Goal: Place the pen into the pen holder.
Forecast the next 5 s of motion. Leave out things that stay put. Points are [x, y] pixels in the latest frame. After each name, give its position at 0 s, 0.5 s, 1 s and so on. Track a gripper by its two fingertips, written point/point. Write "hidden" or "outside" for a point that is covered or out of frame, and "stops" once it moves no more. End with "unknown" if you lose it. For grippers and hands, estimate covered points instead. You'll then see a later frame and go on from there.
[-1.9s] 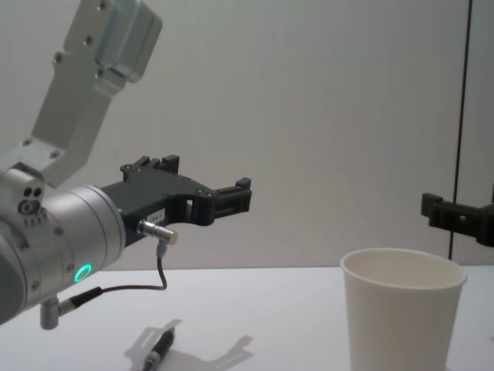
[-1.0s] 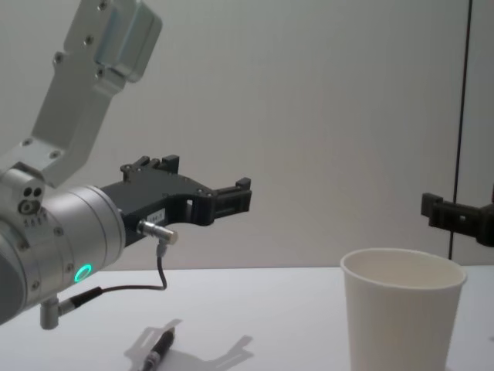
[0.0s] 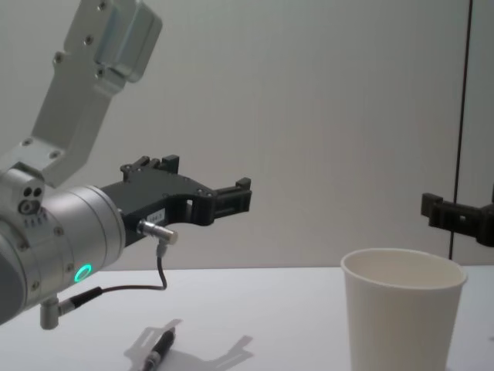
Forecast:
right gripper: [427, 202]/[492, 190] [452, 201]/[492, 188] [468, 199]/[492, 187] outside outside outside outside outside outside outside outside

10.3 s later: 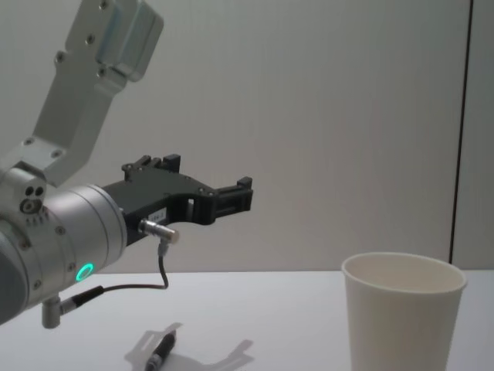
black marker with red ends: hidden hidden hidden hidden [492, 93] [492, 39] hidden hidden [465, 49] [441, 87] [410, 123]
right gripper: outside outside outside outside outside outside outside outside [426, 4]/[447, 1] [399, 30]/[419, 23] [371, 74]/[391, 68]

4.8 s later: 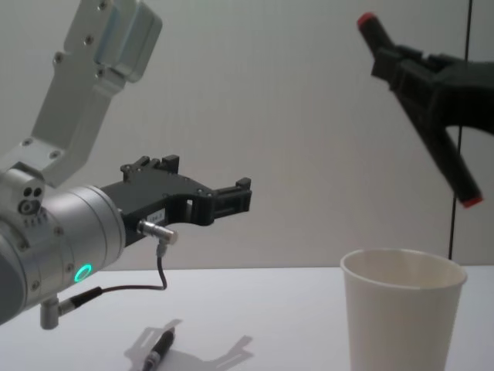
black marker with red ends: [420, 110] [395, 143] [371, 177] [367, 211] [369, 246] [375, 269] [385, 276] [395, 283] stops
left gripper: [172, 162]/[244, 185] [172, 162]/[244, 185] [172, 162]/[244, 185] [172, 162]/[244, 185] [172, 162]/[244, 185] [172, 162]/[244, 185] [172, 162]/[244, 185] [172, 162]/[244, 185] [172, 162]/[244, 185] [172, 162]/[244, 185] [167, 174]/[238, 198]
right gripper: [381, 60]/[401, 53] [356, 95]/[376, 89] [330, 131]/[350, 124] [331, 151]/[352, 144] [338, 168]/[362, 159] [345, 173]/[376, 162] [351, 160]/[397, 147] [356, 147]/[419, 132] outside outside outside

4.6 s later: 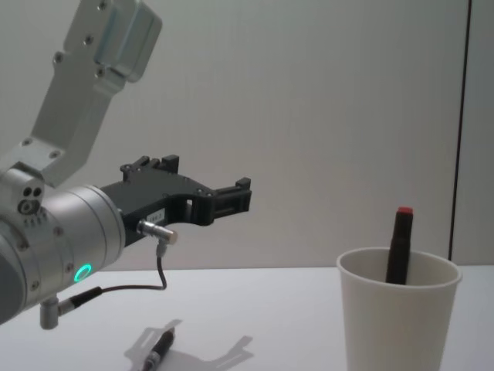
left gripper: [172, 162]/[244, 185] [165, 177]/[237, 201] [159, 192]/[229, 218] [131, 225]/[202, 252] [119, 258]/[188, 285] [124, 288]/[190, 315] [121, 317]/[188, 344] [104, 332]/[174, 360] [106, 339]/[175, 365] [107, 341]/[177, 366] [119, 346]/[173, 365]

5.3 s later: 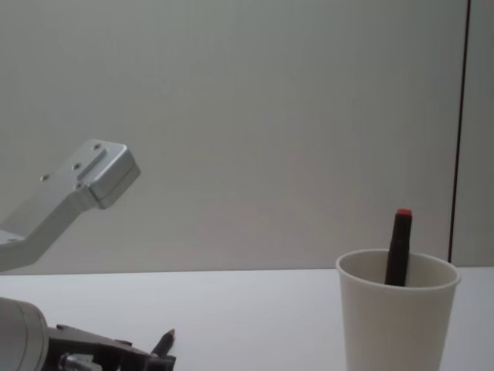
black ballpoint pen: [154, 359] [152, 359] [144, 362] [138, 359] [131, 355] [119, 305] [114, 235] [118, 157] [118, 87] [123, 70] [127, 68]
left gripper: [125, 348]/[169, 363] [129, 349]/[164, 362] [136, 353]/[148, 360] [130, 349]/[143, 356] [125, 344]/[138, 352] [115, 291]/[129, 298] [110, 220]/[125, 227] [110, 145]/[128, 151] [108, 76]/[126, 82] [111, 59]/[130, 65] [114, 57]/[133, 64]

